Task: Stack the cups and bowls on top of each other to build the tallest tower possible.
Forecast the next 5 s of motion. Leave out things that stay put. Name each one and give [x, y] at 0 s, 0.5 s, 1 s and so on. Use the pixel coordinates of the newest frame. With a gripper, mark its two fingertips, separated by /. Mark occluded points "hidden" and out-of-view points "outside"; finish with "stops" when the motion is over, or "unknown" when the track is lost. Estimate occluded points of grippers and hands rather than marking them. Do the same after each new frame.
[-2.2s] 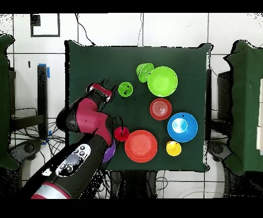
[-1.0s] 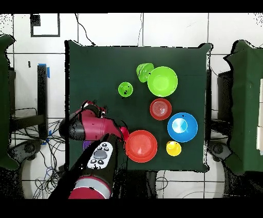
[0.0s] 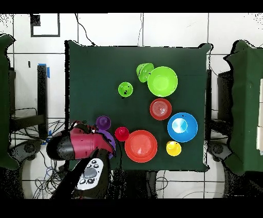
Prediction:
gripper: [87, 121]/[95, 124] [83, 125]/[91, 128] [84, 125]/[92, 128] [89, 124]/[97, 127] [95, 121]/[102, 124] [96, 115]/[104, 118] [97, 116]/[104, 118] [97, 116]/[104, 118] [98, 115]/[105, 118] [96, 112]/[103, 115] [95, 111]/[102, 114]

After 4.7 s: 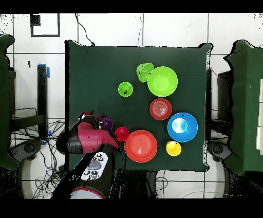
purple cup: [106, 124] [106, 124] [106, 124] [106, 125] [106, 125] [106, 125] [106, 125] [106, 126] [107, 128] [109, 128] [111, 126]
purple bowl: hidden hidden hidden hidden [99, 146] [99, 146] [99, 146] [99, 147] [97, 150] [95, 152] [95, 154]
gripper: [95, 111]/[102, 114] [95, 112]/[102, 115] [95, 112]/[103, 115] [96, 114]/[104, 117] [97, 119]/[105, 122] [98, 121]/[105, 124] [97, 121]/[104, 124] [97, 123]/[104, 126] [102, 126]/[102, 126] [104, 124]/[104, 124] [105, 123]/[105, 123]

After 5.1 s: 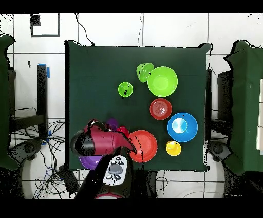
purple cup: [112, 126] [116, 118] hidden hidden hidden hidden [134, 94] [132, 94] [128, 94] [126, 94] [126, 95]
gripper: [107, 123]/[107, 123] [111, 118]/[111, 118] [112, 97]/[112, 97] [112, 81]/[112, 81] [116, 79]/[116, 79] [125, 85]/[125, 85] [129, 91]/[129, 91] [128, 91]/[128, 91] [123, 91]/[123, 91] [121, 90]/[121, 90] [120, 92]/[120, 92]

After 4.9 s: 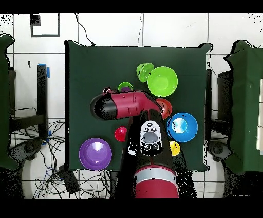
gripper: [120, 92]/[120, 92] [121, 94]/[121, 94] [121, 95]/[121, 95] [123, 93]/[123, 93] [120, 94]/[120, 94] [119, 94]/[119, 94] [119, 92]/[119, 92] [119, 87]/[119, 87] [120, 83]/[120, 83] [123, 76]/[123, 76] [125, 73]/[125, 73]

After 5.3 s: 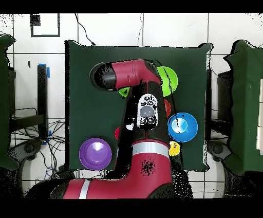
gripper: [126, 72]/[126, 72] [126, 70]/[126, 70] [126, 69]/[126, 69] [126, 69]/[126, 69] [126, 69]/[126, 69] [125, 69]/[125, 69] [123, 70]/[123, 70] [123, 74]/[123, 74] [122, 78]/[122, 78] stops

